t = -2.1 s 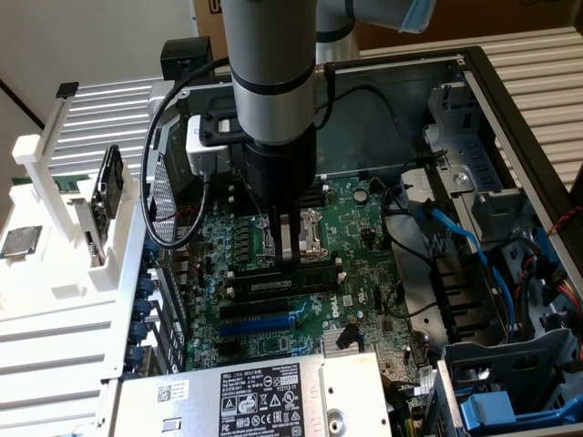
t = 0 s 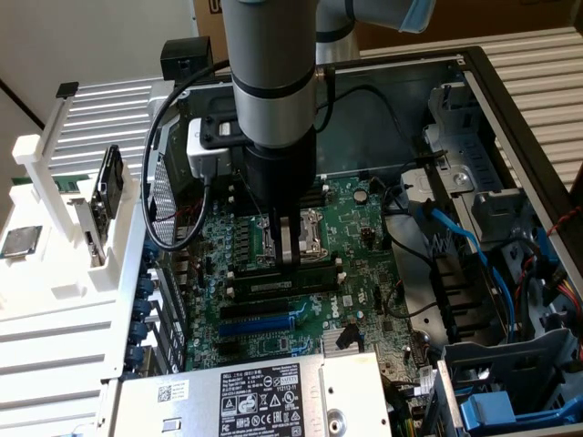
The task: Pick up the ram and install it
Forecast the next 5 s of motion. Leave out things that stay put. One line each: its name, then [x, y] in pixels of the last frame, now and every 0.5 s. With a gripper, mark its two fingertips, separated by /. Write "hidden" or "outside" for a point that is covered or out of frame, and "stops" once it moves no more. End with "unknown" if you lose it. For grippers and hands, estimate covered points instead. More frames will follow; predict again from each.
black robot gripper: [289, 276]/[289, 271] [289, 277]/[289, 273] [289, 279]/[289, 274] [288, 267]/[288, 262] [288, 260]/[288, 256] [288, 260]/[289, 256] [288, 260]/[290, 256] [288, 261]/[291, 256] stops

